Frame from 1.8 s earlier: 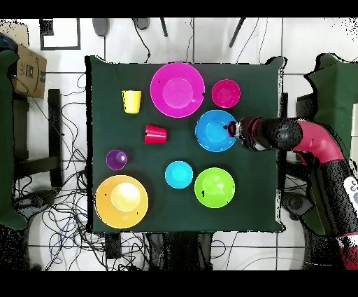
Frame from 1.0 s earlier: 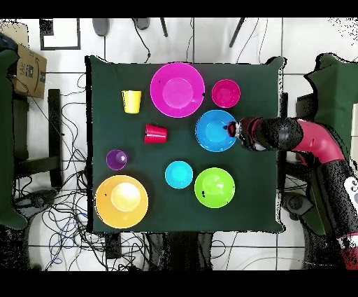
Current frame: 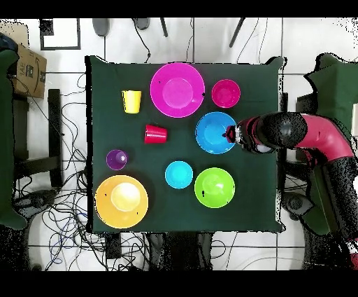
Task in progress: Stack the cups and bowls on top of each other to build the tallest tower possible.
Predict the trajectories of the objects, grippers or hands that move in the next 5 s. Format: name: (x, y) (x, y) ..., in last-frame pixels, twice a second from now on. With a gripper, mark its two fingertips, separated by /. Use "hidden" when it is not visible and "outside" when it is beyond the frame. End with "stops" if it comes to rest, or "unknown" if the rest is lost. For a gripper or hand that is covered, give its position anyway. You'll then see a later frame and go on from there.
gripper: (227, 134)/(237, 134) (224, 137)/(234, 136) (213, 147)/(223, 146) (195, 159)/(205, 156) (185, 164)/(195, 161) (190, 160)/(201, 157) (196, 163)/(208, 162) (190, 171)/(201, 171) (190, 174)/(201, 174) (188, 177)/(199, 177) (172, 180)/(183, 181)

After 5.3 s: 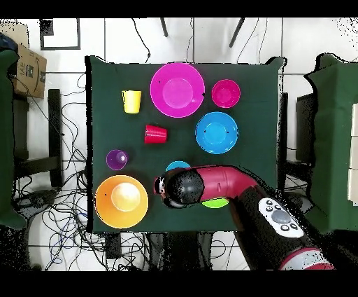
large orange bowl: (121, 202) (121, 202) (121, 202) (121, 202) (123, 202) (127, 204) (130, 205) stops
gripper: (163, 184)/(174, 184) (150, 193)/(161, 194) (139, 205)/(150, 205) (126, 210)/(137, 209) (126, 212)/(136, 211) (137, 204)/(148, 204) (144, 202)/(155, 202) (146, 201)/(157, 201) (148, 202)/(159, 202) (148, 209)/(159, 209) (146, 213)/(156, 213)

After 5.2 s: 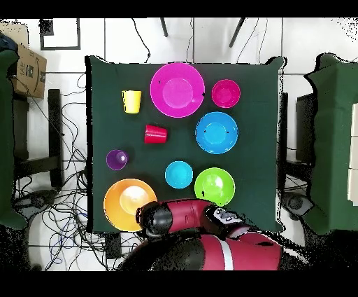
large orange bowl: (130, 205) (130, 205) (132, 208) (127, 214) (126, 215) (126, 209) (129, 203) (131, 196) (133, 194) (136, 195) (138, 187)
gripper: (145, 213)/(156, 213) (145, 216)/(155, 216) (145, 218)/(155, 218) (147, 216)/(151, 216) (147, 216)/(151, 216) (147, 213)/(149, 213) (149, 210)/(149, 210) (150, 207)/(150, 207) (152, 208)/(152, 208) (156, 211)/(156, 211) (159, 205)/(159, 205)

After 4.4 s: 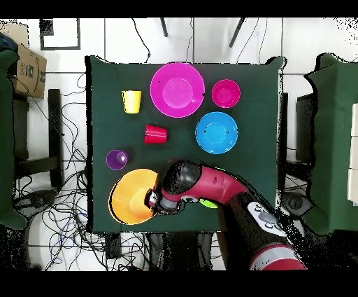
large orange bowl: (135, 196) (138, 188) (138, 179) (134, 172) (130, 168) (135, 162) (144, 156) (151, 150) (161, 143) (172, 140) (183, 134)
gripper: (156, 211)/(156, 211) (159, 206)/(159, 206) (161, 195)/(161, 195) (159, 185)/(159, 185) (156, 175)/(156, 175) (160, 165)/(160, 165) (168, 158)/(168, 158) (174, 153)/(174, 153) (185, 146)/(185, 146) (195, 141)/(195, 141) (207, 135)/(207, 135)

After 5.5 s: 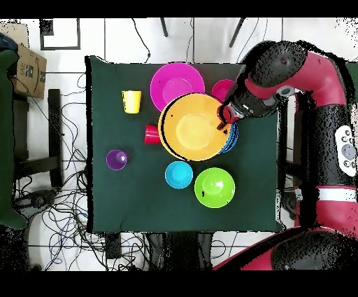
large orange bowl: (196, 127) (202, 122) (206, 119) (209, 118) (211, 118) (213, 113) (212, 114) (210, 118) (210, 117) (211, 122) (213, 126)
gripper: (222, 127)/(222, 127) (228, 120)/(228, 120) (232, 117)/(232, 117) (236, 115)/(236, 115) (236, 117)/(236, 117) (238, 111)/(238, 111) (236, 111)/(236, 111) (233, 113)/(233, 113) (233, 112)/(233, 112) (233, 115)/(233, 115) (236, 121)/(236, 121)

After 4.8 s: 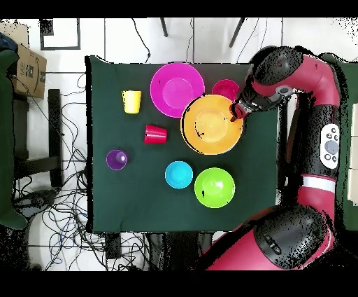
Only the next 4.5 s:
large orange bowl: (212, 124) (215, 126) (216, 127) (217, 129) (216, 133) stops
gripper: (234, 119)/(234, 119) (238, 122)/(238, 122) (239, 122)/(239, 122) (240, 125)/(240, 125) (237, 126)/(237, 126) (235, 128)/(235, 128) (235, 128)/(235, 128) (233, 127)/(235, 126) (234, 126)/(241, 120) (238, 125)/(245, 118)

